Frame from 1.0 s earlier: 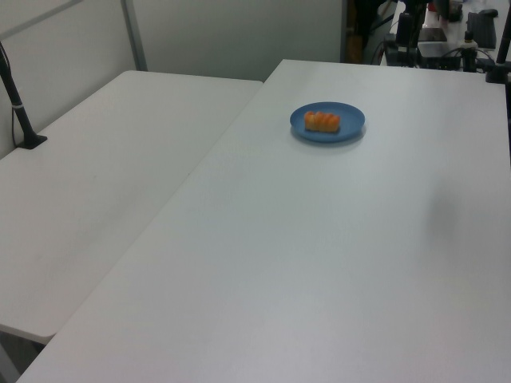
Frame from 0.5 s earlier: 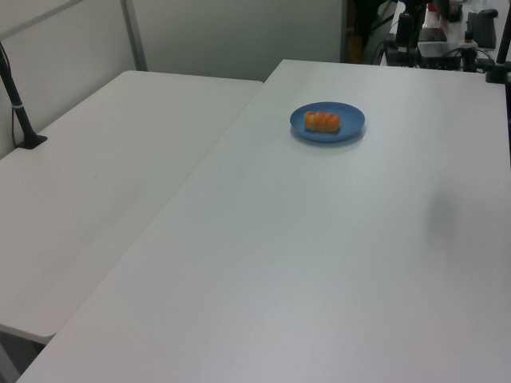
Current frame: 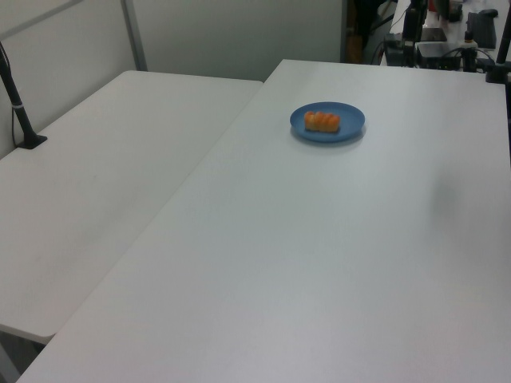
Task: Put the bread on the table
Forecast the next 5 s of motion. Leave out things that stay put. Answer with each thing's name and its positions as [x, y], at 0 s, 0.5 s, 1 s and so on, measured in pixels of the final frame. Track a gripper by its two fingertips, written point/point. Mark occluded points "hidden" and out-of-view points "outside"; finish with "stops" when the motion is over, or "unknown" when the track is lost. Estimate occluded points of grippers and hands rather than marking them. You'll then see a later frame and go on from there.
orange bread loaf: [322, 122] [322, 122] [322, 122] [322, 122] [322, 122] [321, 122] [319, 115] [325, 93] [325, 95] [313, 134] [317, 198]
gripper: [414, 42]/[407, 56] [389, 43]/[379, 56] [355, 70]/[344, 83] [334, 103]/[321, 117] [326, 114]/[312, 126] [324, 116]/[313, 126] [318, 112]/[312, 117] [322, 91]/[316, 96] [330, 89]/[324, 95] [309, 125]/[303, 132] [309, 187]/[303, 196]

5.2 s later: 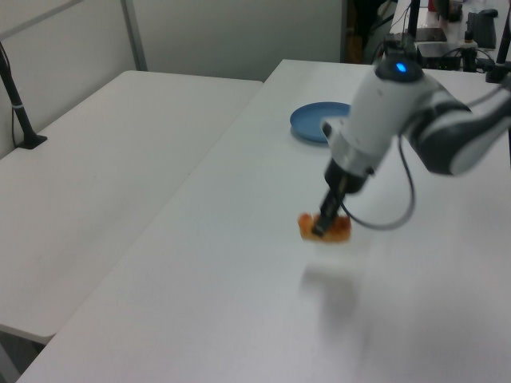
orange bread loaf: [324, 228] [361, 296] [368, 332] [369, 349] stops
gripper: [322, 220]/[316, 232] [357, 286]/[351, 300] [368, 323]/[362, 339] [366, 336]/[357, 358] [367, 316]/[351, 354] [333, 260]/[313, 292] [315, 182]/[297, 205] [368, 94]/[357, 112] [402, 53]/[394, 67] [404, 54]/[395, 69] [403, 59]/[395, 74]

